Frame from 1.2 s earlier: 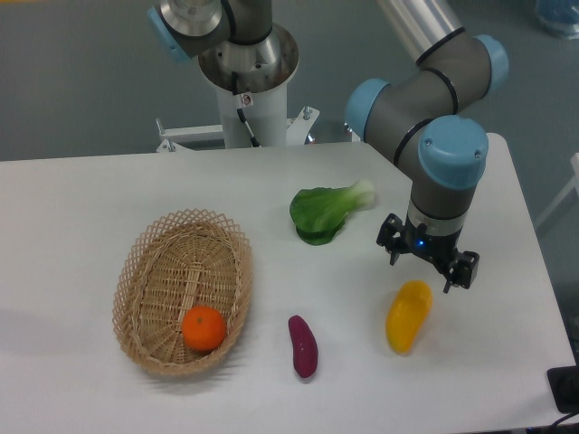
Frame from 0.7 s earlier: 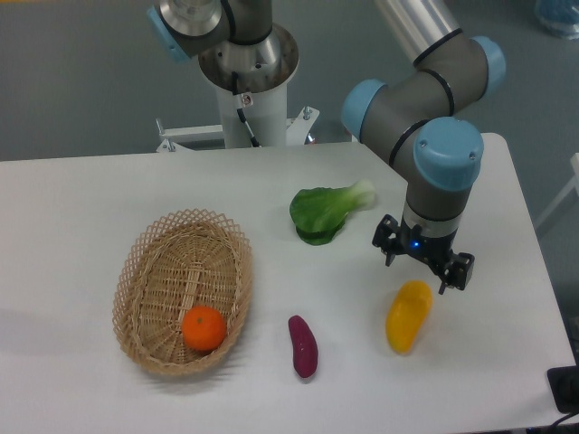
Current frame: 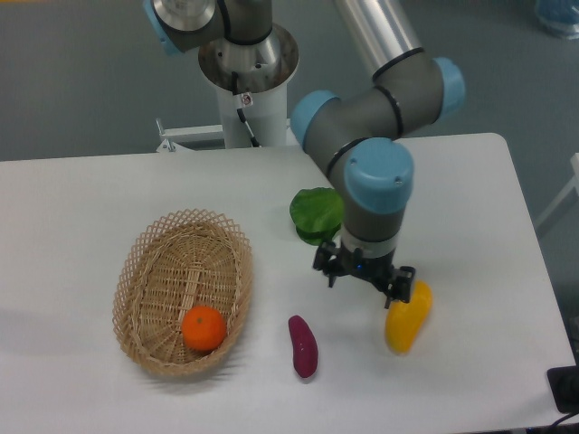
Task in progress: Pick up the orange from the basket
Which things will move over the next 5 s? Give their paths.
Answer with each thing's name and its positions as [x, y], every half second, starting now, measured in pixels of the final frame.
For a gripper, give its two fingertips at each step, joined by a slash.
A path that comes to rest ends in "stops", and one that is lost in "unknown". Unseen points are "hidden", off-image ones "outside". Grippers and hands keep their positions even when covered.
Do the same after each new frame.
orange: [204, 328] [204, 328] [204, 328] [204, 328] [204, 329] [204, 329] [204, 330] [207, 331] [241, 329] [303, 325] [342, 312]
gripper: [386, 303]/[334, 283] [326, 310]/[272, 303] [267, 312]/[213, 306] [236, 312]/[184, 307] [227, 318]/[176, 320] [225, 322]/[174, 324] [223, 328]/[188, 331] [221, 328]/[187, 330] [255, 326]/[219, 327] [332, 322]/[296, 323] [402, 306]/[365, 302]

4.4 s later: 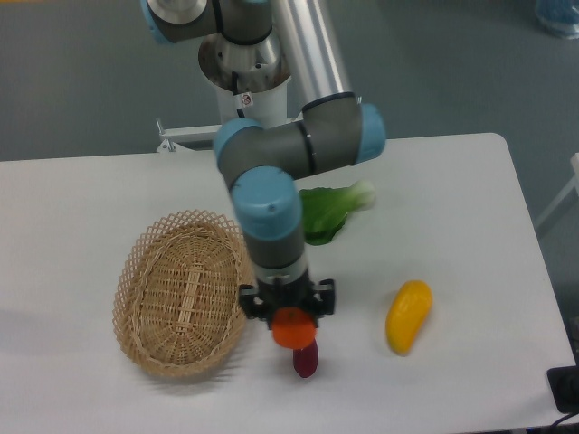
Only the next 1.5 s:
orange: [294, 327] [333, 315] [372, 303] [411, 290]
gripper: [314, 324]/[277, 327] [392, 309]/[356, 306] [427, 297]/[392, 286] [430, 295]/[395, 283]

